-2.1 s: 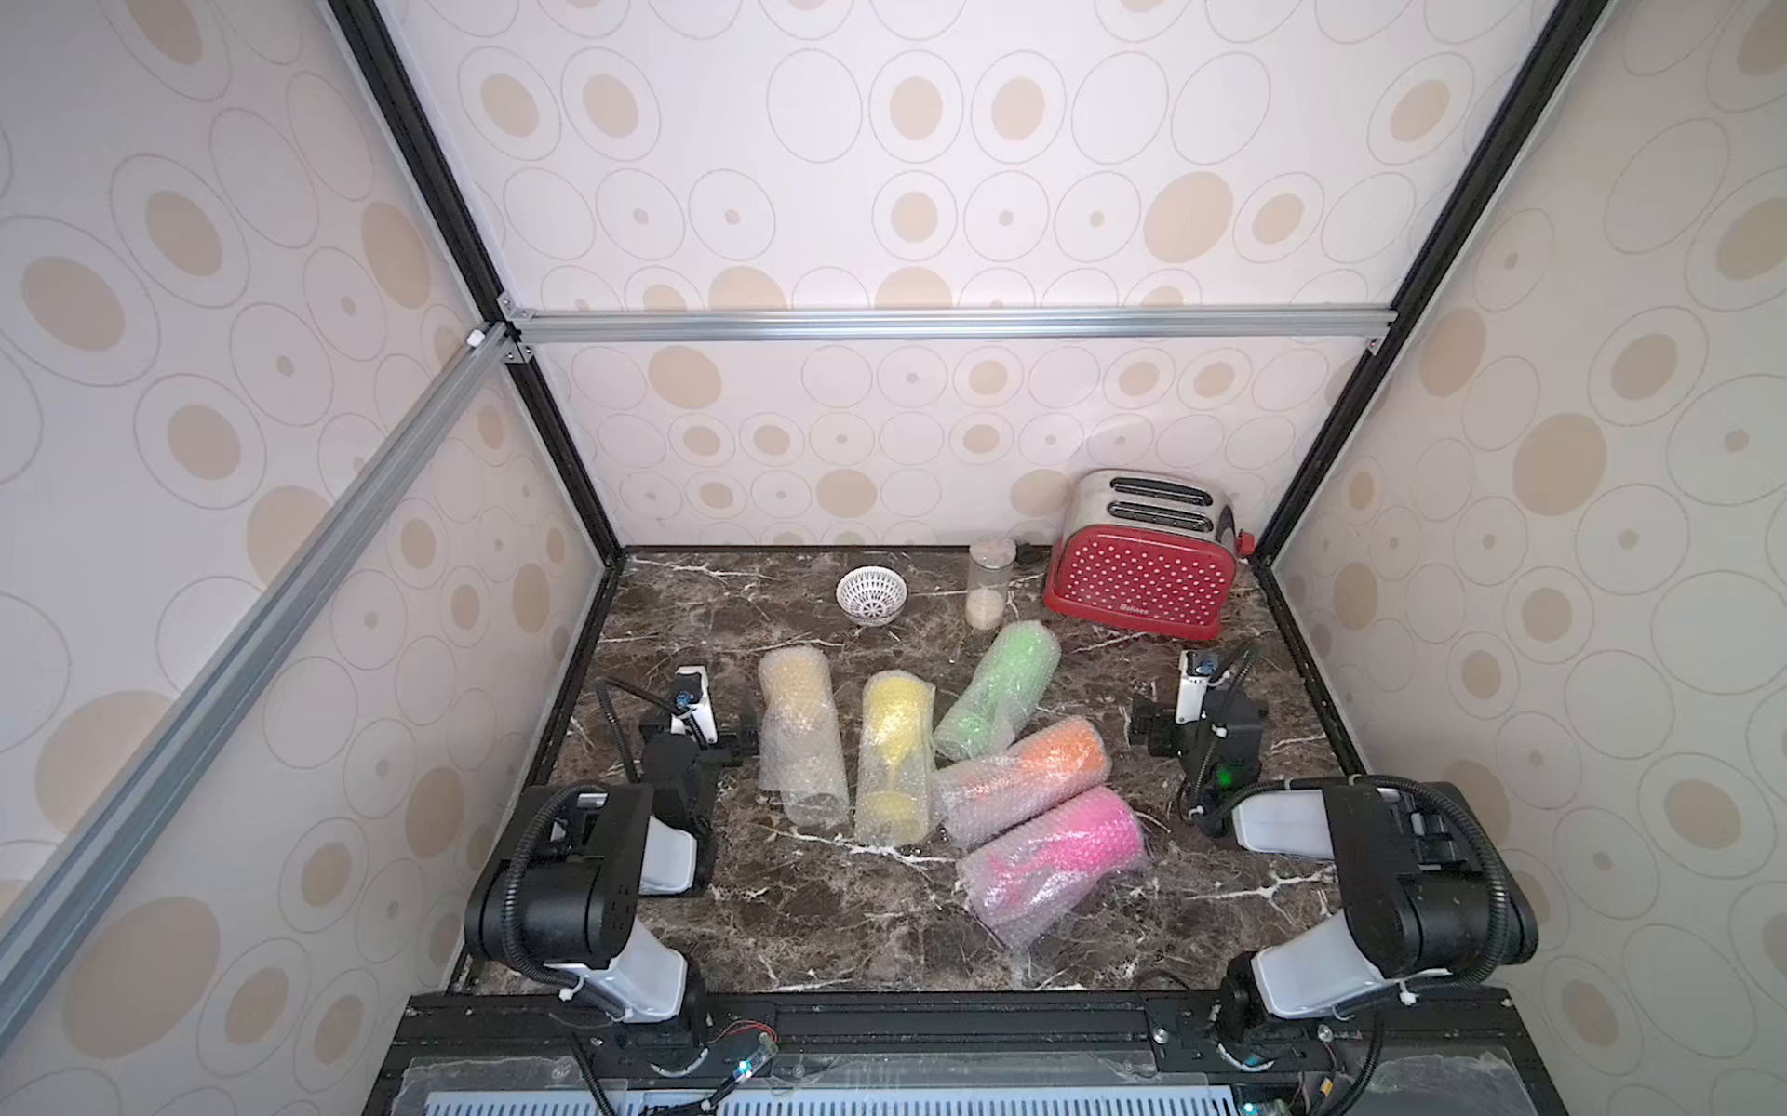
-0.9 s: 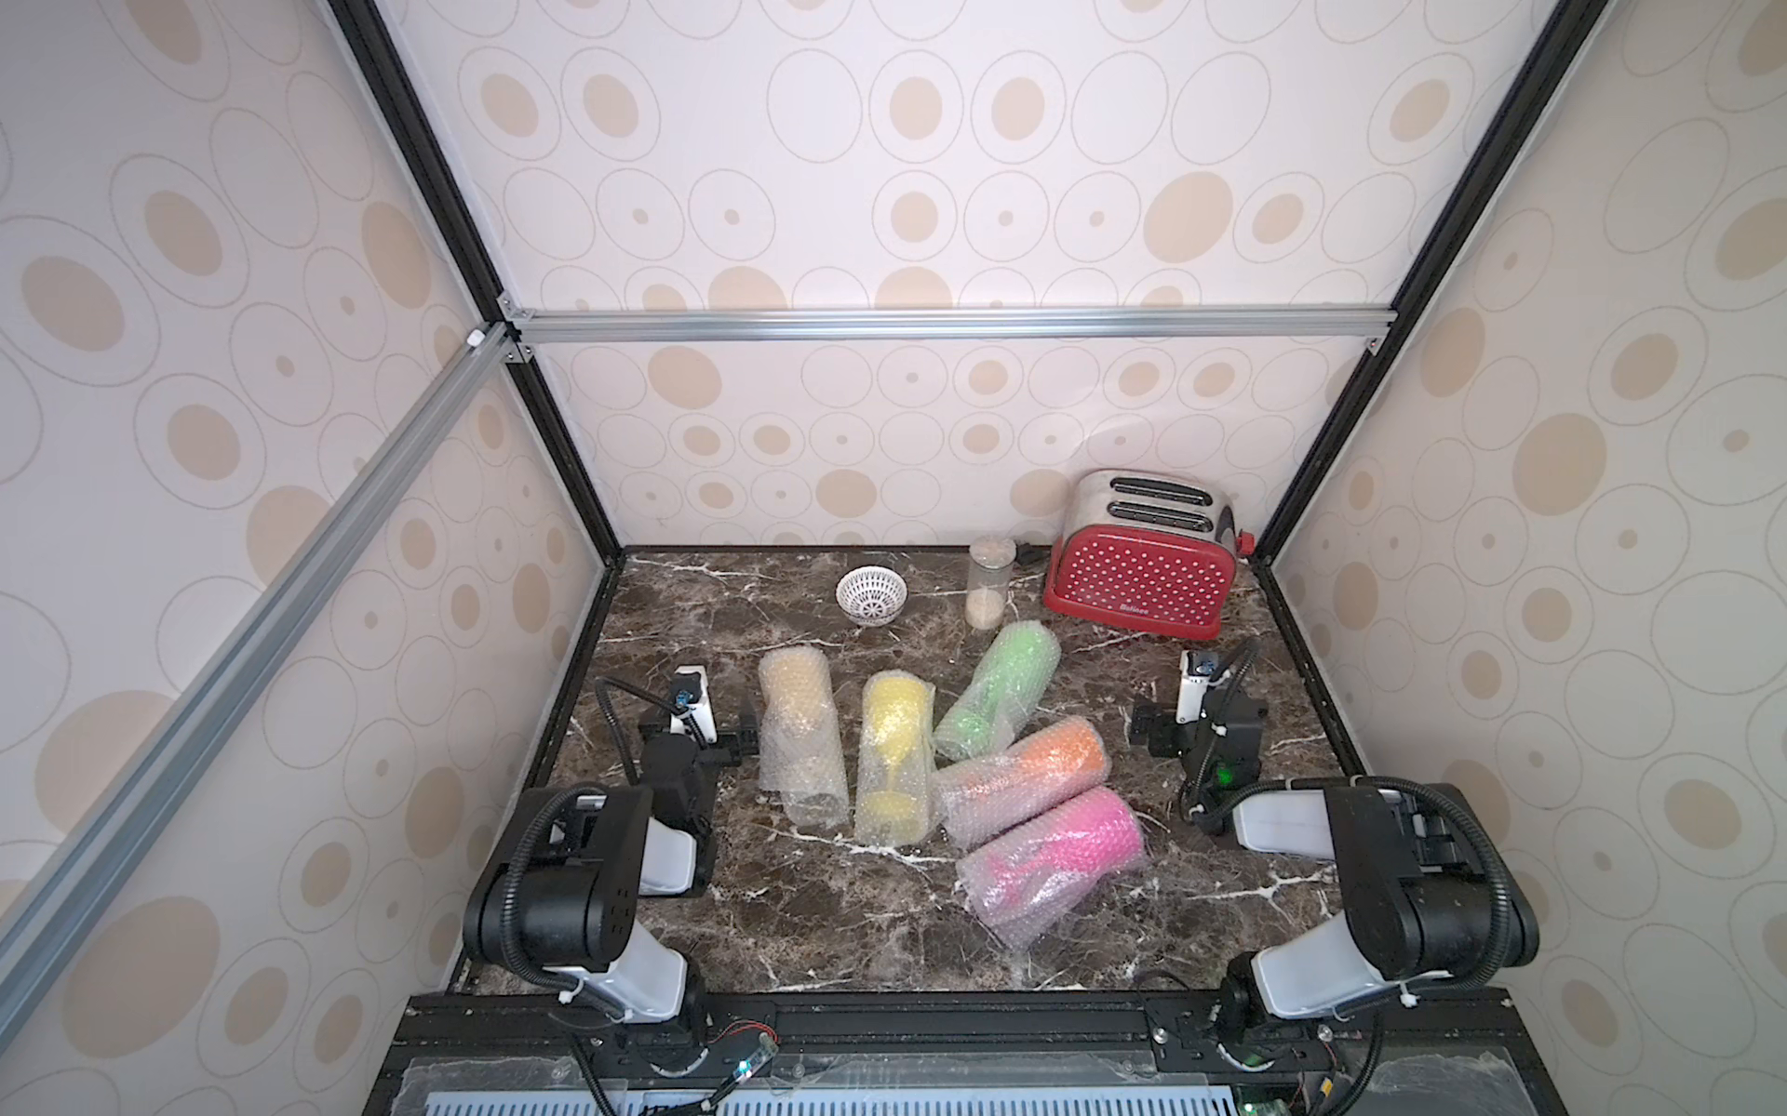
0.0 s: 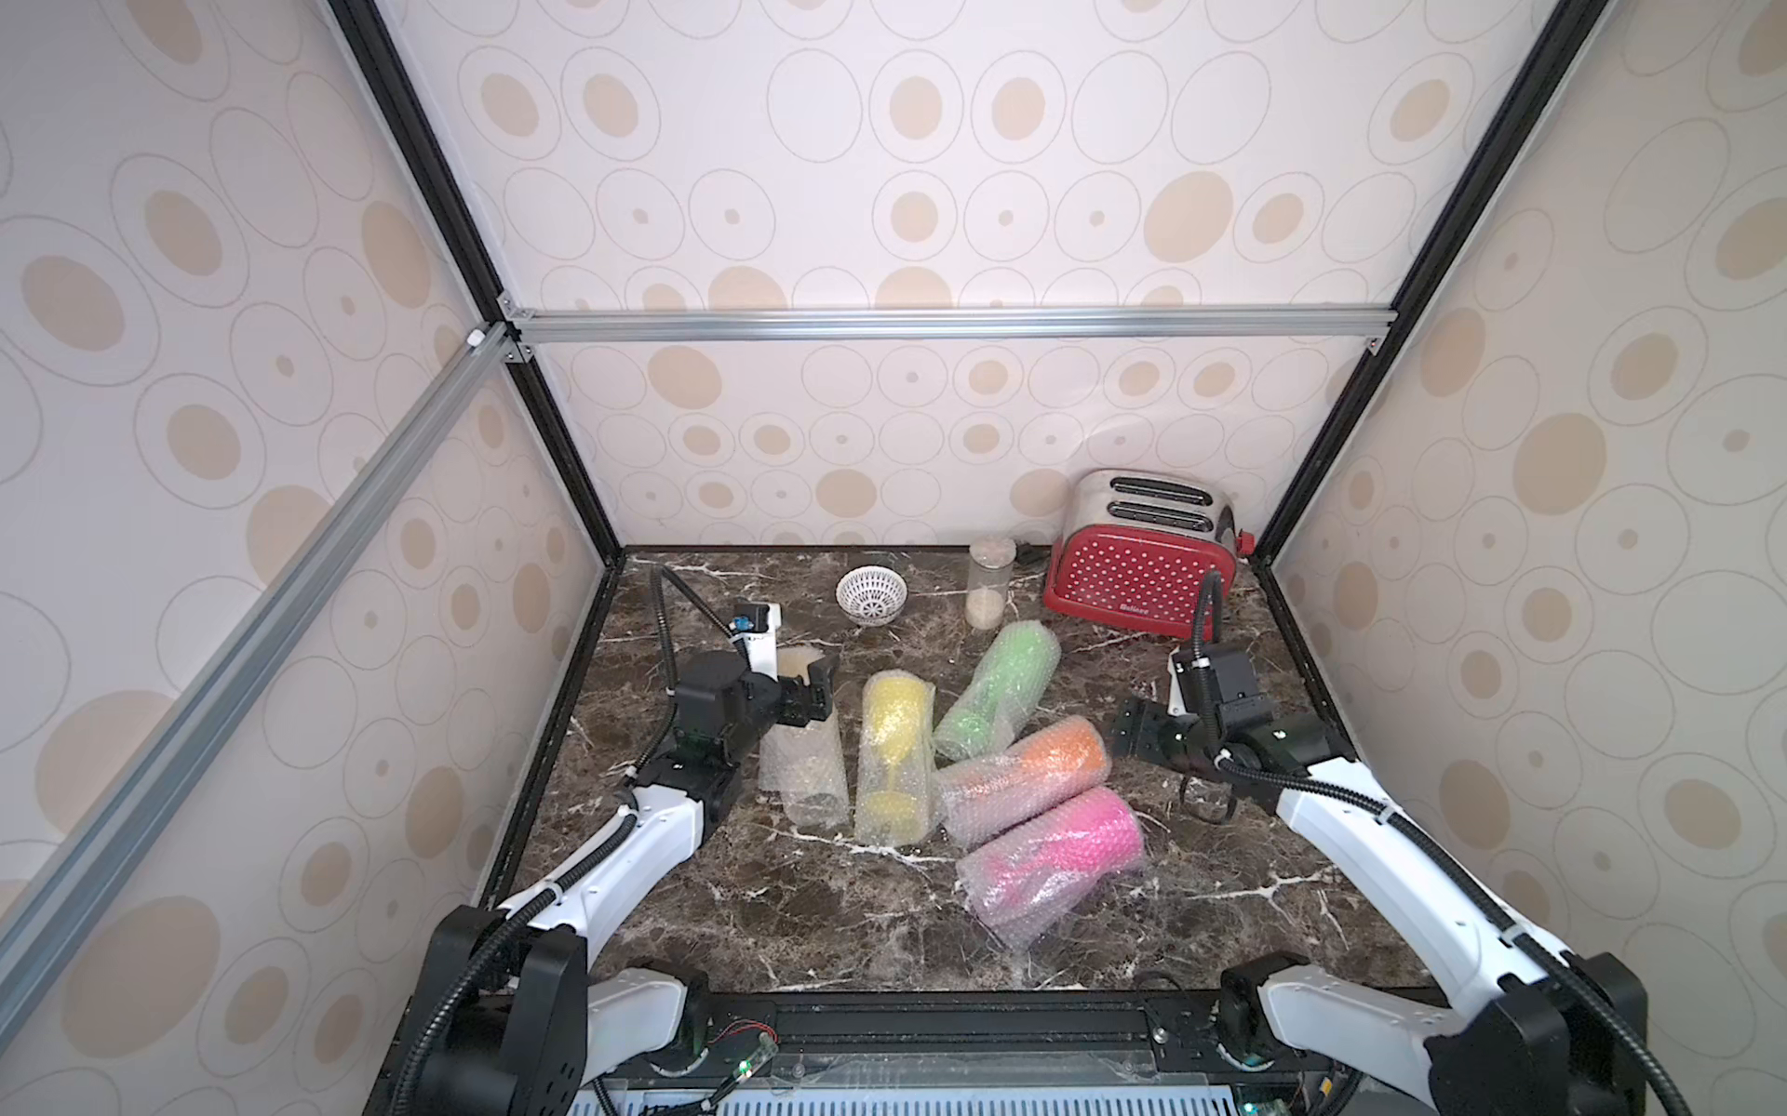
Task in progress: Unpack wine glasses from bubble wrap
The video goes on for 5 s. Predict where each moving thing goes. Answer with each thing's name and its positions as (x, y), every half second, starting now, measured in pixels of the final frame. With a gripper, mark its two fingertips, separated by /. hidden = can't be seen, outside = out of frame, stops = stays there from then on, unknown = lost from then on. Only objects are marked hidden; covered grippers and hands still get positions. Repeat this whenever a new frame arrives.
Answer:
pink wine glass: (1055, 857) (1055, 857) (1058, 859) (1071, 843) (1077, 835) (1089, 837) (1089, 830) (1090, 818) (1094, 788) (1094, 775) (1086, 768)
clear bubble wrap sheet: (1050, 865) (1050, 865) (1054, 867) (1068, 849) (1074, 839) (1086, 841) (1084, 837) (1085, 827) (1091, 800) (1091, 786) (1084, 777)
left gripper: (824, 672)/(826, 711) (902, 711)/(882, 762) (925, 739)/(901, 790) (978, 772)/(945, 818) (1043, 804)/(1005, 840) (1074, 819)/(1038, 852) (1085, 814)/(1058, 848) (1090, 803)/(1067, 838) (1084, 777)/(1073, 811) (1090, 765)/(1080, 798) (1101, 759)/(1086, 792)
right gripper: (1128, 709)/(1122, 745) (1067, 806)/(1061, 845) (1060, 816)/(1054, 852) (1070, 800)/(1068, 835) (1066, 778)/(1069, 817) (1087, 778)/(1088, 816) (1109, 790)/(1108, 828) (1122, 794)/(1119, 830) (1126, 781)/(1119, 813) (1128, 771)/(1121, 802) (1122, 760)/(1116, 791)

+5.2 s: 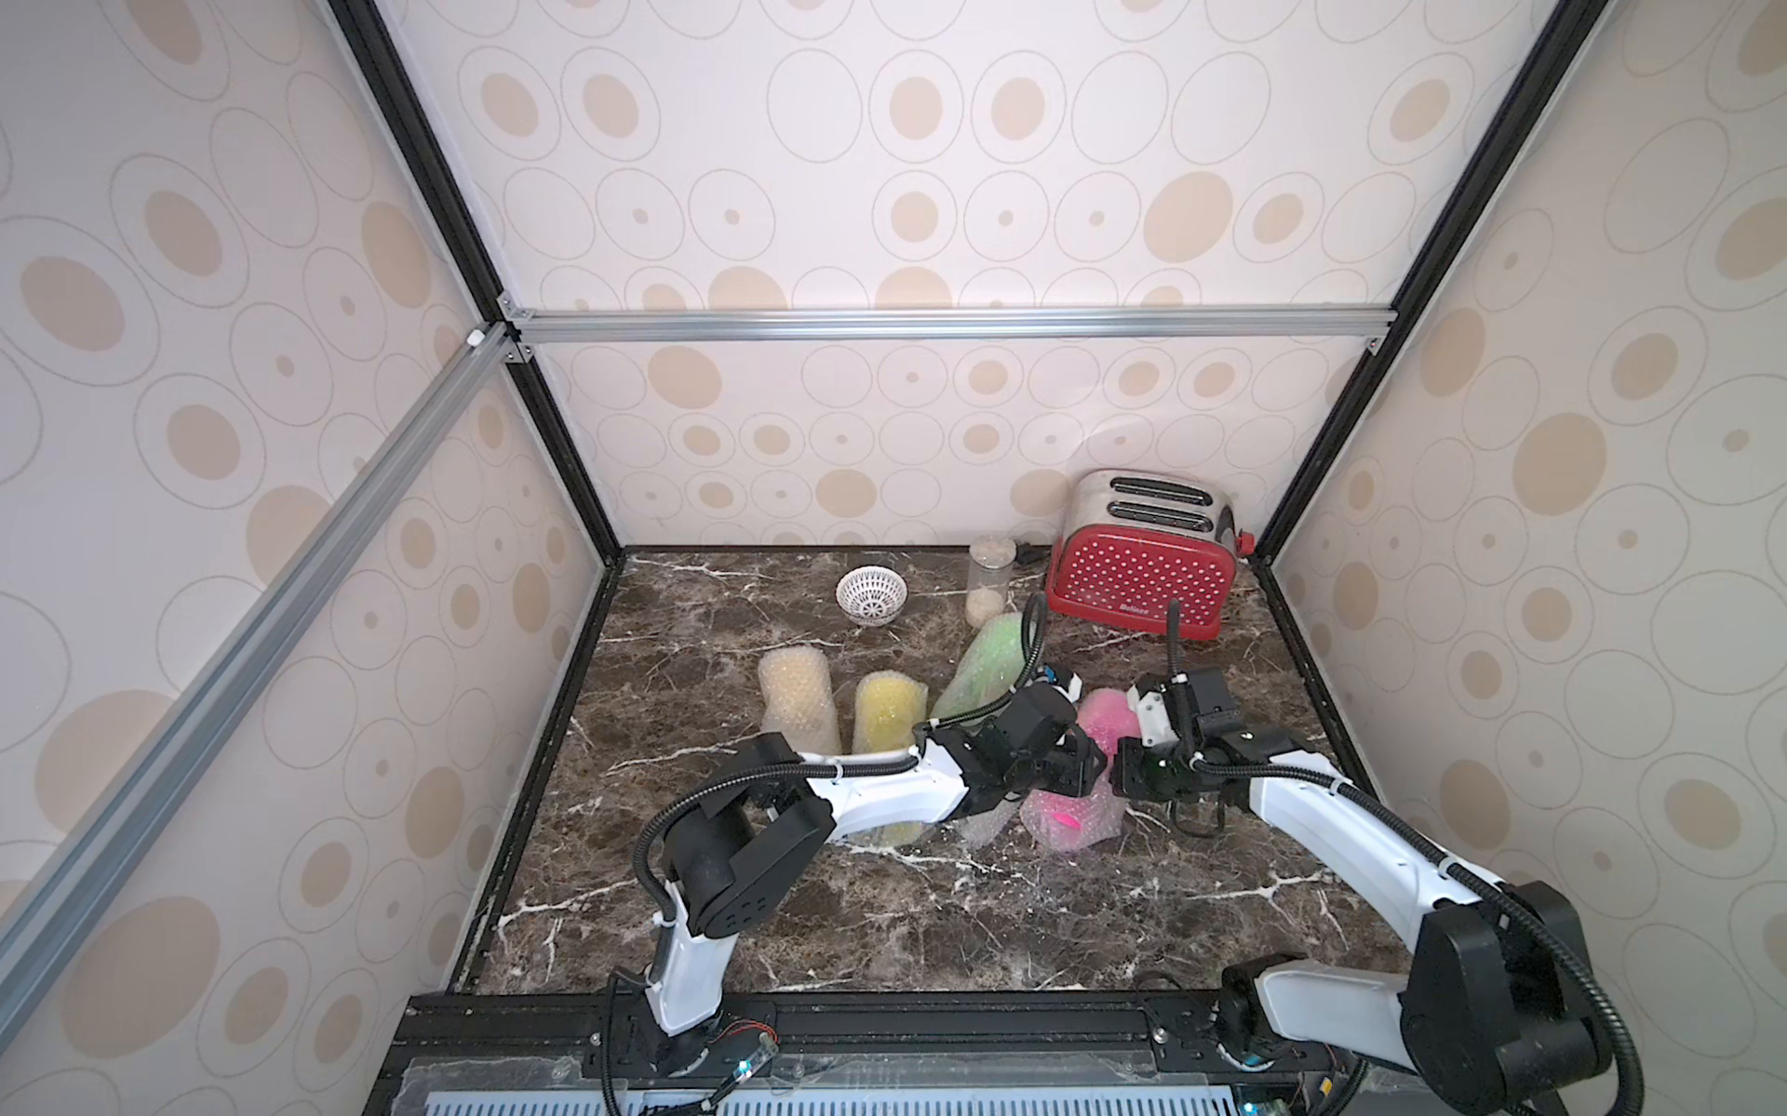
clear bubble wrap sheet: (1081, 773) (1081, 776) (1086, 784) (1095, 790) (1104, 790) (1113, 787) (1121, 781) stops
right gripper: (1120, 756)/(1114, 787) (1121, 760)/(1116, 790) (1125, 763)/(1121, 795) (1131, 763)/(1127, 796) (1134, 753)/(1130, 787) (1132, 741)/(1130, 774) (1130, 729)/(1129, 761) (1130, 719)/(1128, 750) (1135, 715)/(1130, 745) (1139, 714)/(1131, 740) (1145, 735)/(1136, 759)

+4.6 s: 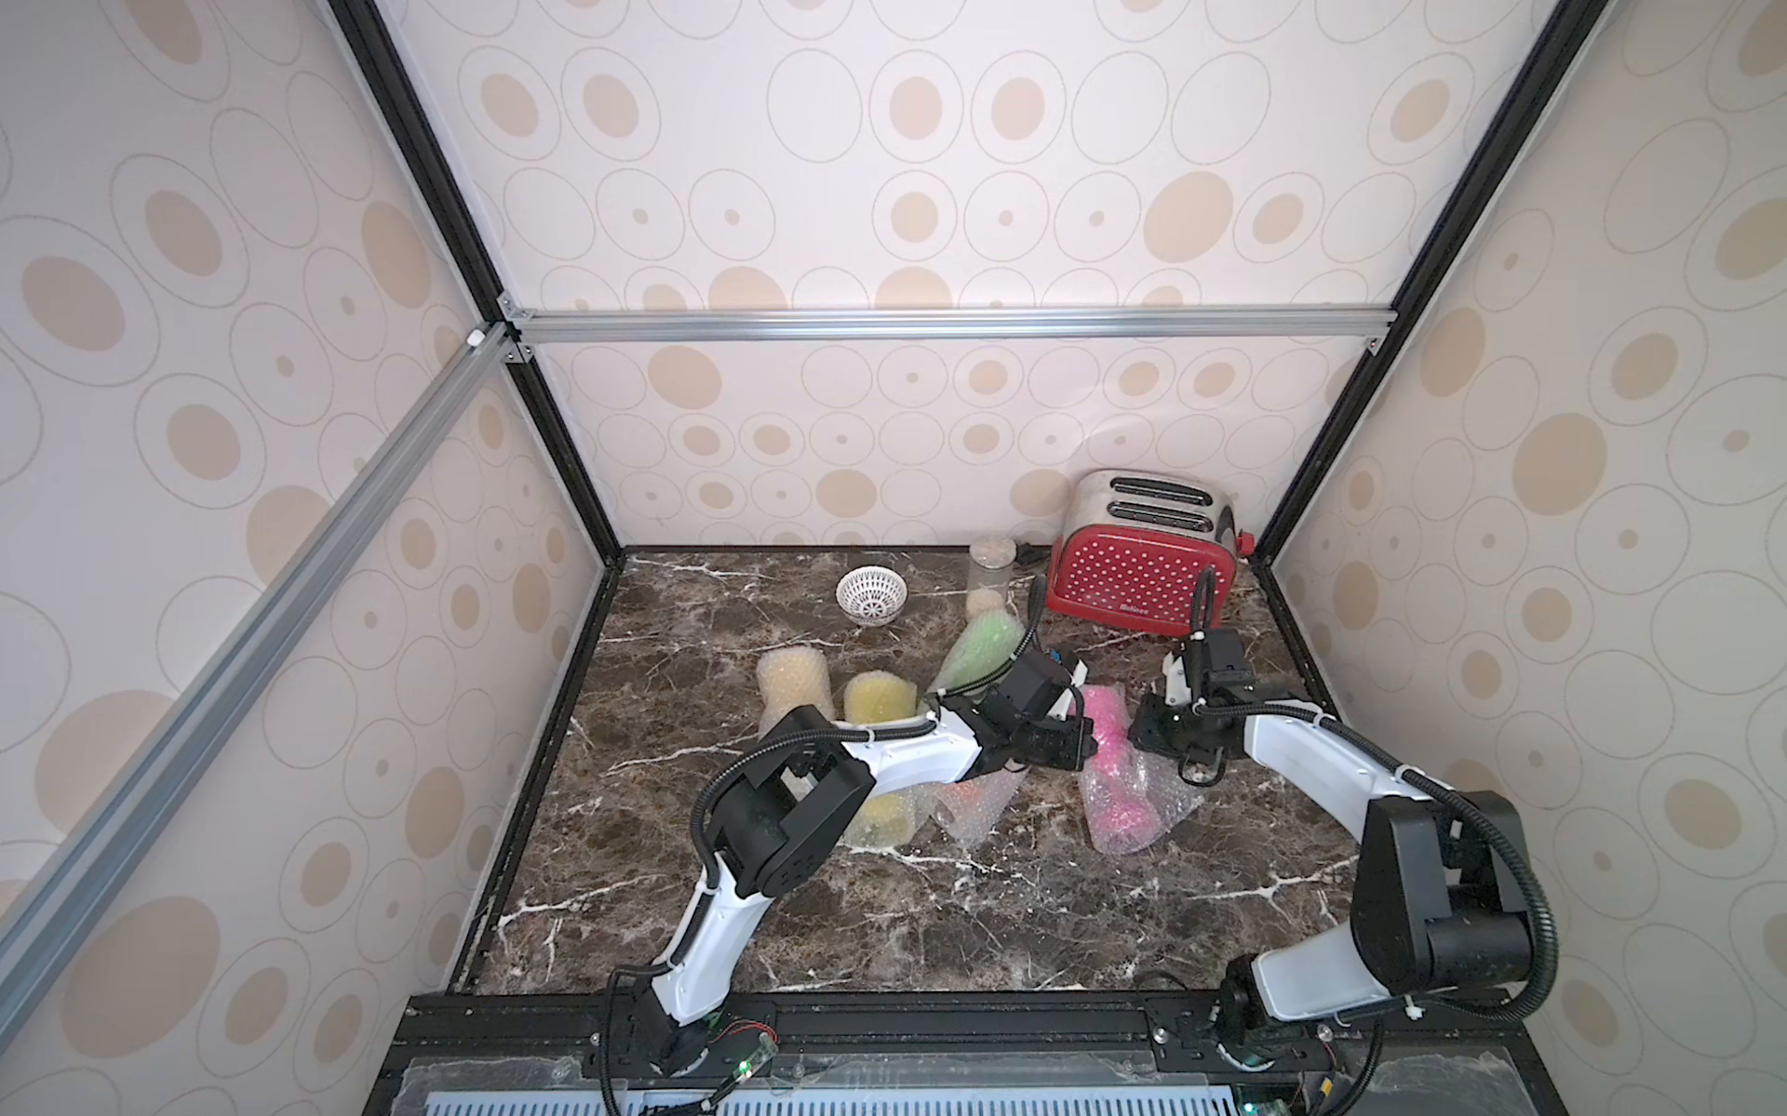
clear bubble wrap sheet: (1134, 776) (1130, 781) (1127, 787) (1122, 784) (1116, 775) (1114, 773) (1130, 766) (1143, 769) (1152, 775) (1162, 781) (1171, 781)
left gripper: (1095, 739)/(1086, 764) (1093, 744)/(1084, 769) (1092, 749)/(1082, 774) (1102, 749)/(1089, 773) (1120, 746)/(1102, 768) (1108, 752)/(1093, 774) (1065, 744)/(1051, 764) (1053, 727)/(1037, 748) (1090, 730)/(1074, 754) (1136, 739)/(1122, 764) (1127, 735)/(1113, 760)
right gripper: (1139, 714)/(1131, 739) (1146, 740)/(1138, 764) (1153, 765)/(1145, 788) (1148, 768)/(1144, 788) (1134, 754)/(1138, 772) (1135, 753)/(1141, 769) (1197, 758)/(1193, 777) (1223, 763)/(1215, 783) (1220, 760)/(1217, 780) (1212, 753)/(1217, 776) (1189, 753)/(1182, 773)

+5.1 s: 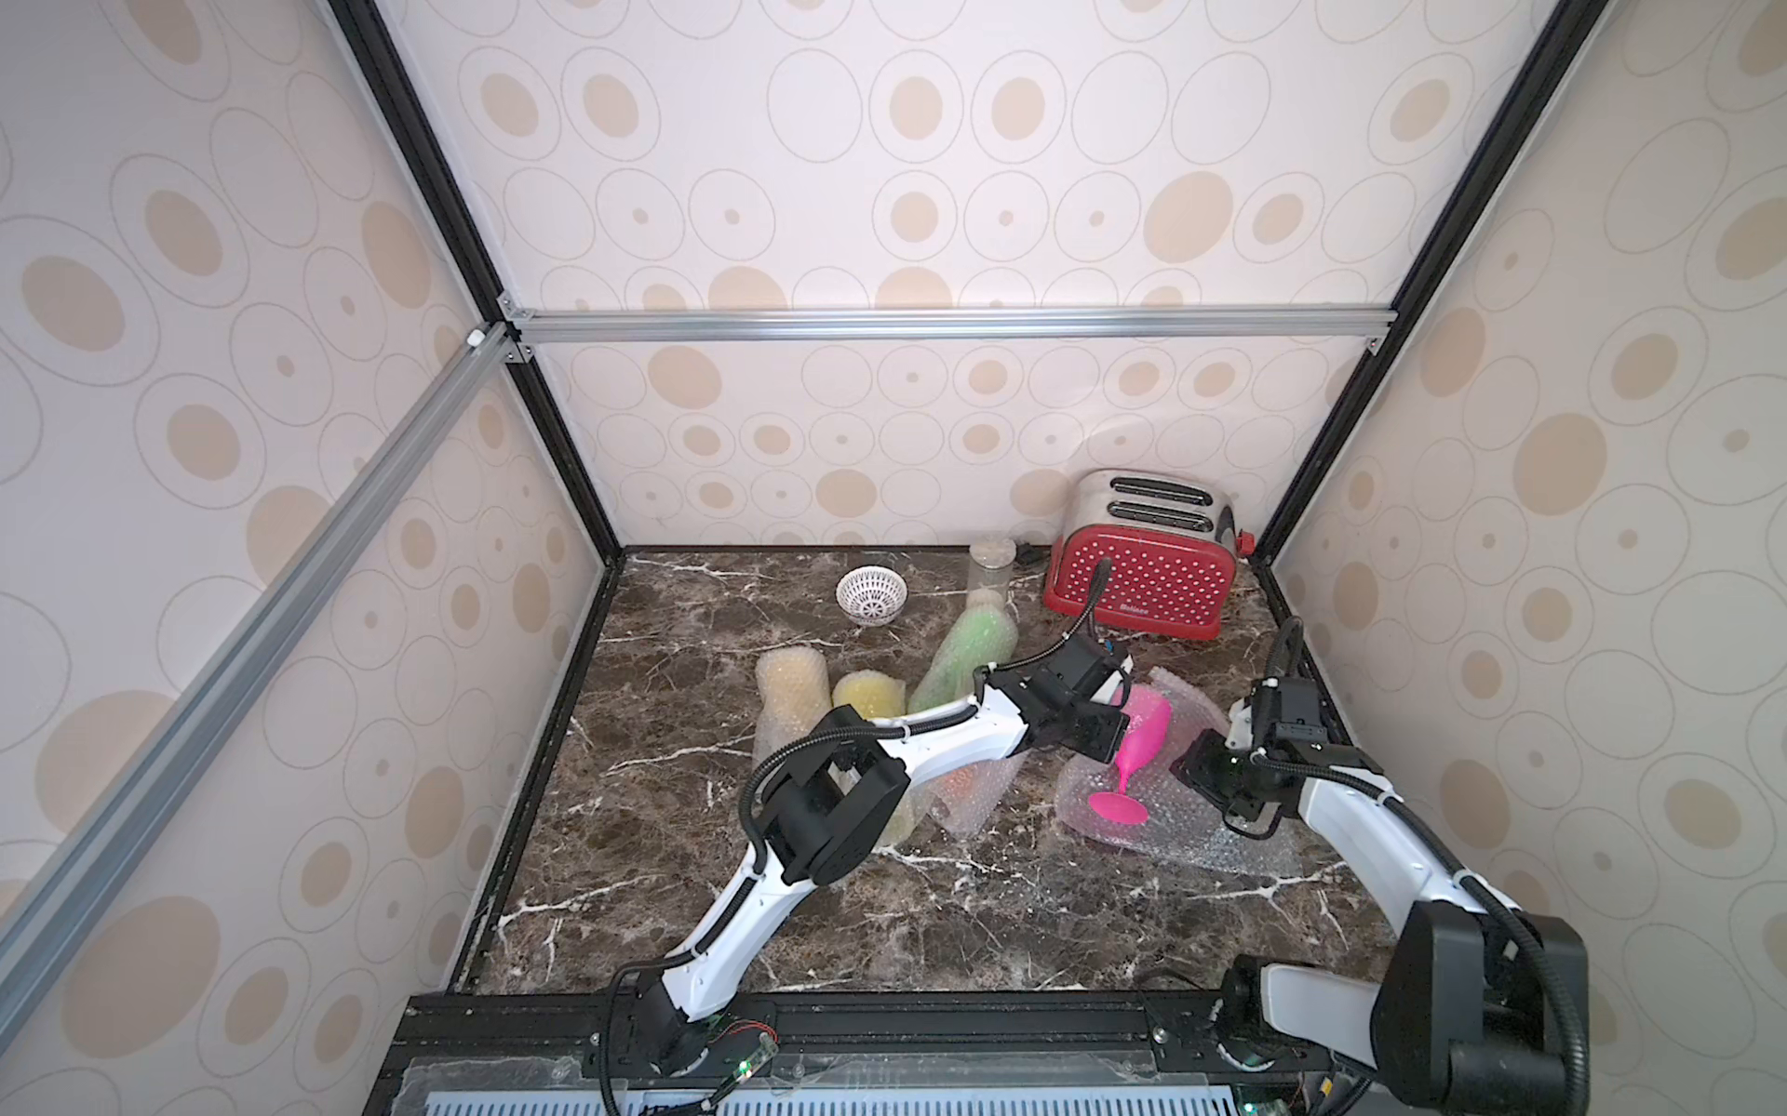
pink wine glass: (1134, 753) (1120, 753) (1120, 754) (1126, 756) (1178, 756) (1223, 756) (1198, 700) (1131, 689) (1087, 702) (1039, 728) (1031, 725)
left gripper: (1125, 734)/(1111, 759) (1095, 731)/(1083, 756) (1095, 731)/(1083, 756) (1096, 731)/(1082, 756) (1074, 734)/(1063, 754) (1058, 739)/(1047, 759) (1078, 745)/(1061, 767) (1095, 703)/(1078, 728) (1076, 677)/(1063, 701) (1016, 611)/(1005, 639) (1006, 644)/(990, 665)
right gripper: (1184, 753)/(1175, 773) (1179, 750)/(1171, 775) (1143, 750)/(1135, 772) (1125, 759)/(1117, 784) (1170, 764)/(1164, 789) (1206, 762)/(1198, 787) (1187, 723)/(1178, 739) (1120, 720)/(1117, 737) (1086, 736)/(1084, 754) (1058, 756)/(1050, 776) (1058, 757)/(1050, 777)

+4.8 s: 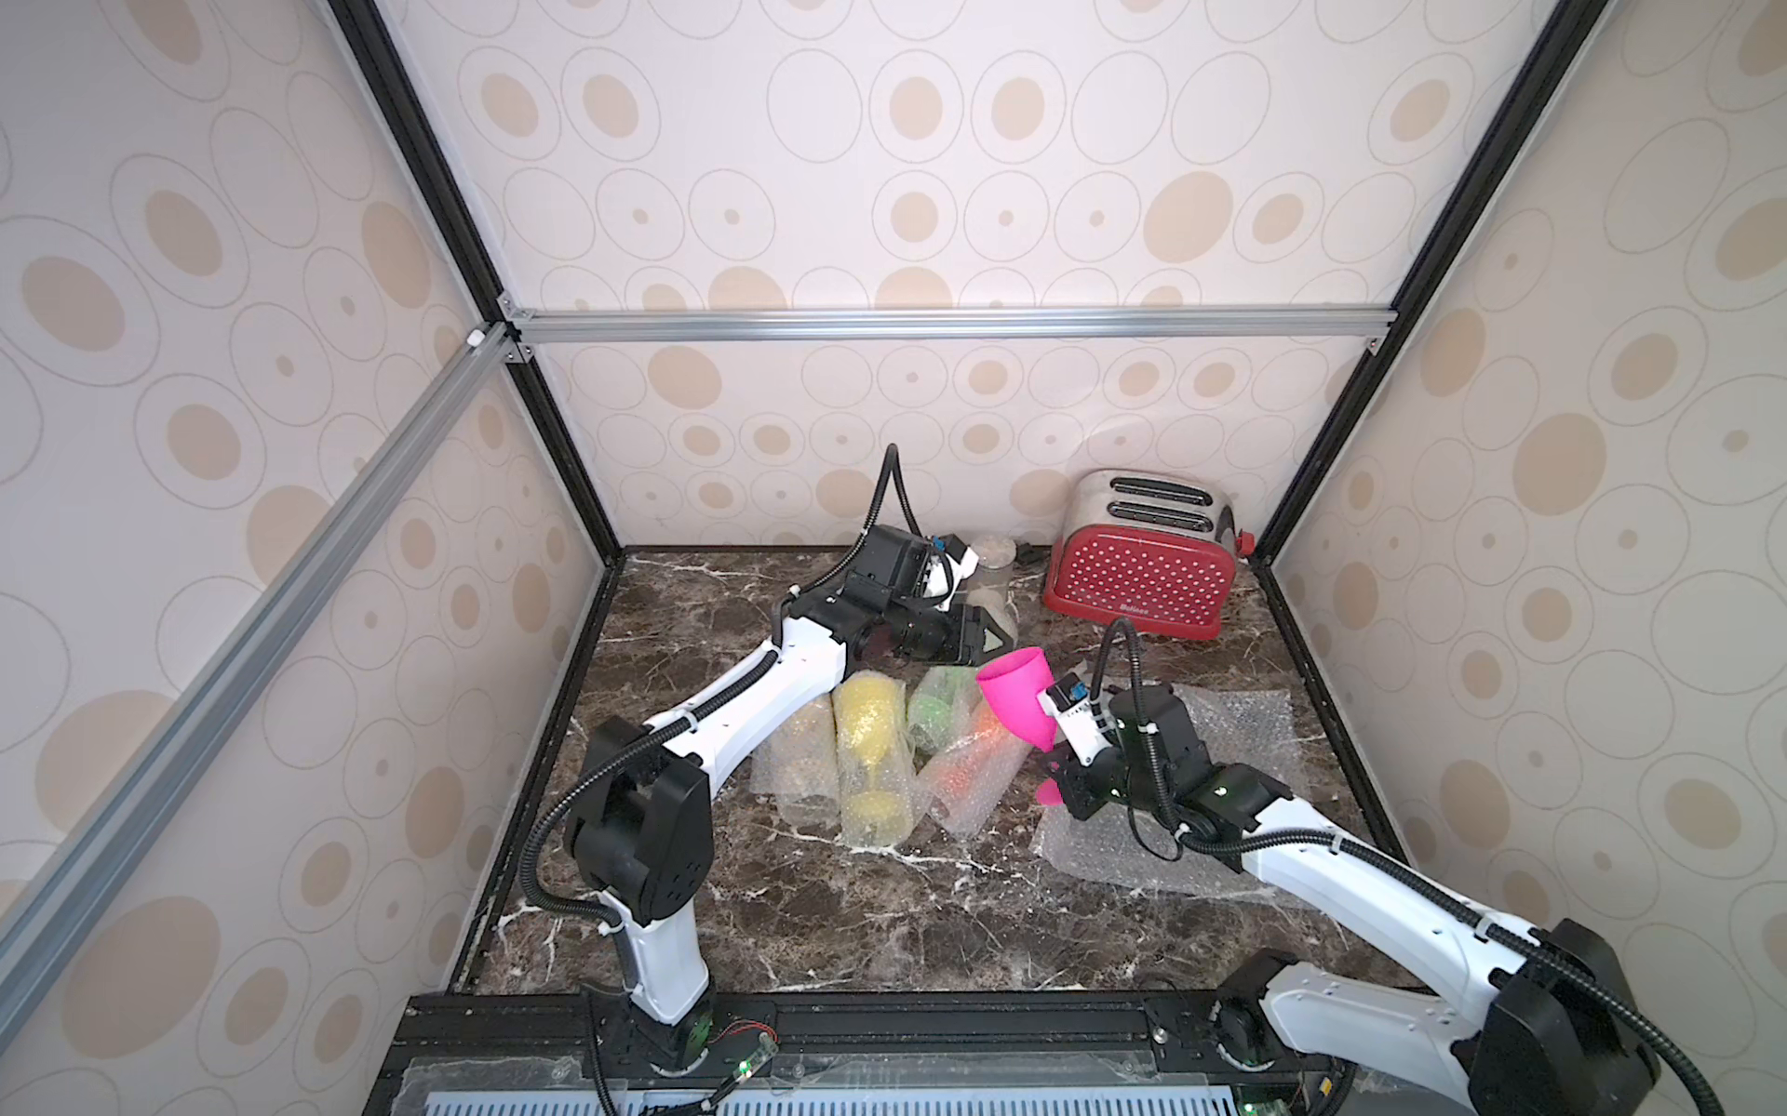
pink wine glass: (1033, 725) (1028, 725) (1017, 718) (1007, 710) (923, 620) (766, 528) (680, 590) (675, 597) stops
left gripper: (1011, 636)/(994, 658) (1000, 656)/(983, 675) (986, 656)/(971, 674) (973, 656)/(959, 673) (892, 578)/(884, 599) (753, 493)/(752, 521) (675, 546)/(675, 568) (672, 554)/(671, 576) (671, 555)/(668, 579) (675, 527)/(674, 557) (708, 545)/(707, 576)
right gripper: (1058, 756)/(1050, 776) (1058, 759)/(1050, 778) (1048, 751)/(1038, 771) (1037, 743)/(1026, 763) (1038, 728)/(1027, 748) (1038, 715)/(1032, 739) (1050, 712)/(1050, 746) (1048, 715)/(1050, 750) (1057, 717)/(1059, 753) (1109, 715)/(1103, 751) (1131, 718)/(1122, 753)

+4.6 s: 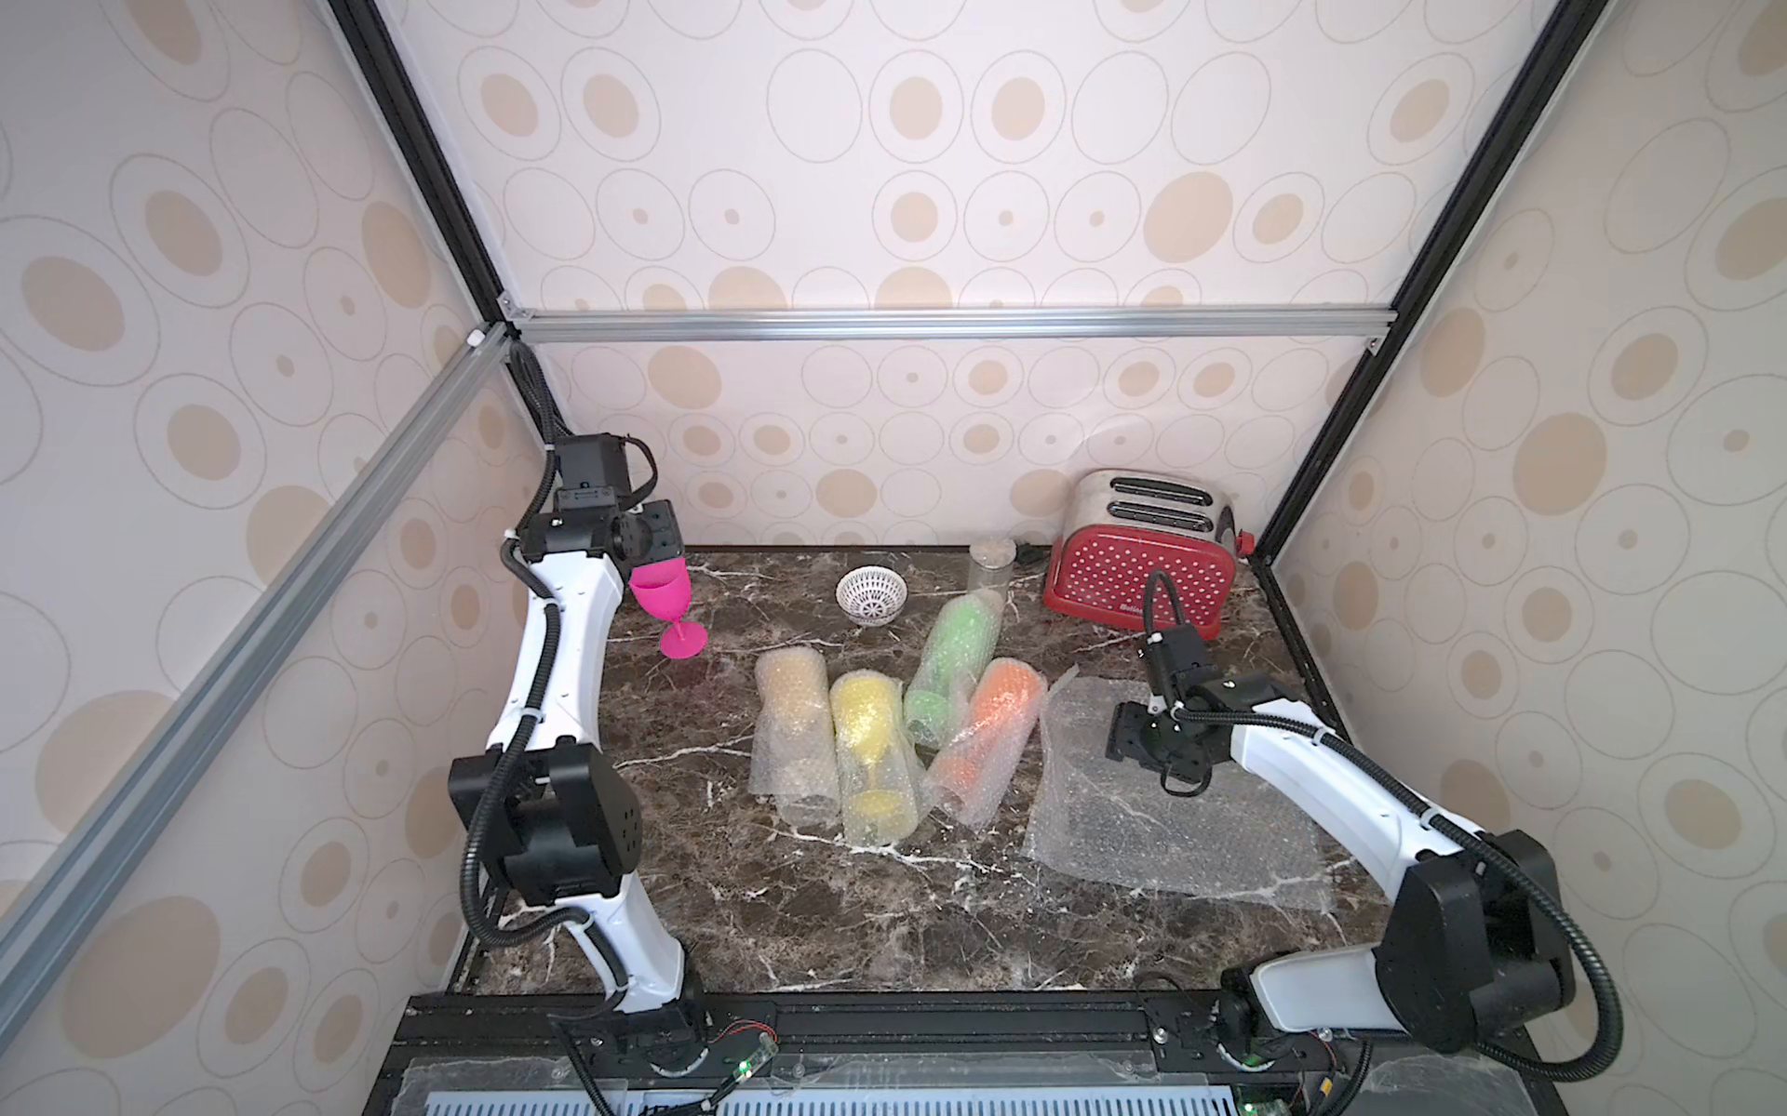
clear bubble wrap sheet: (1175, 792) (1180, 784) (1185, 776) (1189, 761) stops
left gripper: (676, 522)/(676, 552) (716, 551)/(715, 581) (757, 580)/(755, 611) (773, 591)/(771, 622) (782, 602)/(778, 632) (828, 652)/(817, 683) (869, 689)/(854, 723) (919, 715)/(902, 747) (968, 725)/(954, 753) (977, 739)/(966, 767) (987, 749)/(976, 780)
right gripper: (1120, 714)/(1111, 751) (1134, 719)/(1124, 754) (1148, 724)/(1137, 757) (1158, 714)/(1150, 747) (1155, 702)/(1146, 735) (1092, 709)/(1083, 740) (1038, 718)/(1026, 747) (1021, 723)/(1007, 753) (1031, 724)/(1020, 758) (1050, 720)/(1041, 753) (1028, 725)/(1012, 753)

